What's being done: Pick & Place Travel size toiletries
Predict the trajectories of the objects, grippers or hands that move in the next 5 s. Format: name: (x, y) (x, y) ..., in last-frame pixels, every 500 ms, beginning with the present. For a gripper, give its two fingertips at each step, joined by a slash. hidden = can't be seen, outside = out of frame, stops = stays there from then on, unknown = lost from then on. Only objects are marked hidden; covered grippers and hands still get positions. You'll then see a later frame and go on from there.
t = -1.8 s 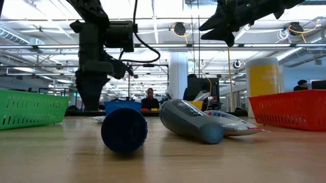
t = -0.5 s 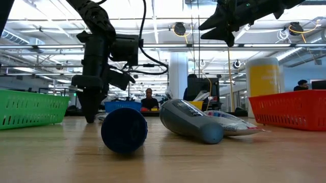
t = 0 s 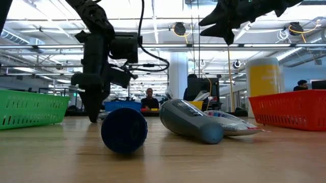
small clear plastic toiletry packet: (106, 117) (139, 78) (144, 71) (144, 72) (143, 74) (143, 75) (151, 75) (171, 77) (185, 86) (195, 96) (198, 98)
robot's left gripper: (94, 122)/(94, 122) (127, 89)/(127, 89) (141, 79)/(141, 79) (134, 84)/(134, 84) (135, 83)/(135, 83) (136, 83)/(136, 83) (136, 83)/(137, 82) (132, 86)/(138, 80) (133, 86)/(139, 79) (133, 85)/(138, 77) (133, 78)/(132, 67)
robot's right gripper: (199, 25)/(200, 33) (202, 32)/(203, 43) (186, 38)/(188, 53) (168, 56)/(172, 70) (152, 60)/(158, 74) (152, 71)/(153, 72) (156, 78)/(157, 79) (173, 70)/(174, 71) (188, 84)/(189, 85) (190, 85)/(193, 87) (186, 71)/(192, 78)

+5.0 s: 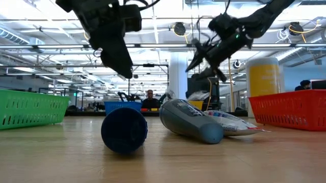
dark tube with blue cap: (124, 130) (124, 130) (124, 130) (124, 130) (124, 130) (124, 130) (128, 130) (121, 128) (124, 109) (154, 73) (185, 37)
robot's left gripper: (133, 78)/(132, 67) (125, 68)/(112, 55) (134, 21)/(107, 0) (162, 9)/outside (166, 39)/(129, 35) (151, 108)/(95, 118) (147, 133)/(99, 143) (114, 141)/(83, 144) (110, 105)/(95, 103) (152, 58)/(151, 56) (185, 37)/(188, 34)
robot's right gripper: (186, 71)/(192, 78) (193, 29)/(197, 38) (198, 12)/(201, 22) (203, 2)/(204, 13) (205, 2)/(206, 12) (206, 4)/(207, 14) (206, 6)/(208, 16) (206, 6)/(208, 16) (207, 5)/(208, 16) outside/(235, 10) (238, 20)/(237, 34)

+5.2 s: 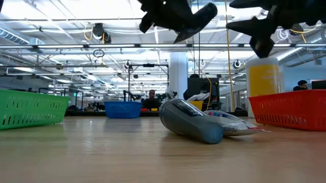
dark tube with blue cap: (197, 22) (207, 10) (212, 7) (215, 7) (246, 29) (277, 51) (298, 71) (302, 89) (299, 106) stops
robot's left gripper: (193, 29)/(197, 25) (206, 13)/(210, 7) (212, 10)/(215, 3) (212, 9)/(216, 2) (203, 27)/(214, 8) (198, 33)/(207, 15) (193, 38)/(199, 23) (194, 37)/(198, 23) (194, 32)/(195, 16) (179, 23)/(163, 4) (173, 22)/(152, 13)
robot's right gripper: (229, 10)/(226, 28) (214, 2)/(211, 22) outside/(206, 14) (207, 4)/(207, 8) (213, 22)/(213, 26) (249, 35)/(249, 40) (283, 73)/(285, 76) (290, 84)/(293, 89) (296, 77)/(301, 90) (265, 8)/(263, 26) outside

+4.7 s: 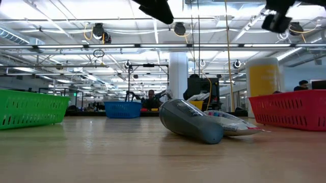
gray bottle with blue tip: (190, 120) (190, 120) (190, 120) (190, 120) (183, 119) (166, 114) (139, 82) (121, 64) (121, 78) (121, 92) hidden
robot's left gripper: (171, 22)/(153, 6) (175, 27)/(155, 22) (184, 78)/(151, 82) (199, 104)/(163, 113) (189, 124)/(159, 130) (168, 122)/(140, 126) (142, 76)/(127, 73) (115, 63)/(114, 61) (113, 70)/(121, 68) (117, 94)/(128, 92) (120, 101)/(132, 99)
robot's right gripper: outside outside outside outside outside outside/(243, 0) outside/(243, 2) outside/(240, 9) outside/(226, 6) outside/(207, 4) outside/(203, 12)

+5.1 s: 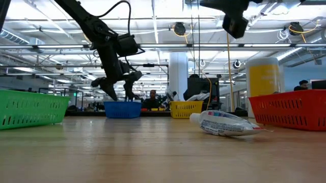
white toothpaste tube: (227, 124) (227, 124) (227, 124) (227, 124) (230, 124) (209, 65) (191, 2) hidden hidden hidden hidden
robot's left gripper: (119, 101)/(132, 99) (121, 85)/(133, 80) (118, 54)/(127, 43) (96, 46)/(106, 29) (89, 39)/(98, 19) (93, 29)/(97, 5) (142, 10)/outside outside outside outside outside
robot's right gripper: outside/(200, 7) (188, 14)/(189, 30) (208, 68)/(210, 78) (206, 107)/(212, 116) (209, 126)/(211, 128) (187, 62)/(187, 62) outside outside outside outside outside

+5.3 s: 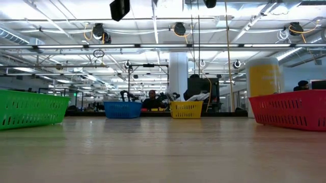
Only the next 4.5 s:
white toothpaste tube: hidden (88, 19) (33, 47) hidden hidden hidden hidden hidden hidden hidden
robot's left gripper: outside (97, 20)/(97, 19) (35, 52)/(35, 51) (8, 72)/(11, 70) (35, 70)/(38, 62) (71, 27)/(71, 27) (69, 23)/(69, 23) (72, 15)/(72, 15) (72, 31)/(72, 31) (78, 43)/(78, 43)
robot's right gripper: outside outside outside outside outside outside outside (248, 0)/(248, 0) (257, 12)/(257, 12) (253, 31)/(253, 31)

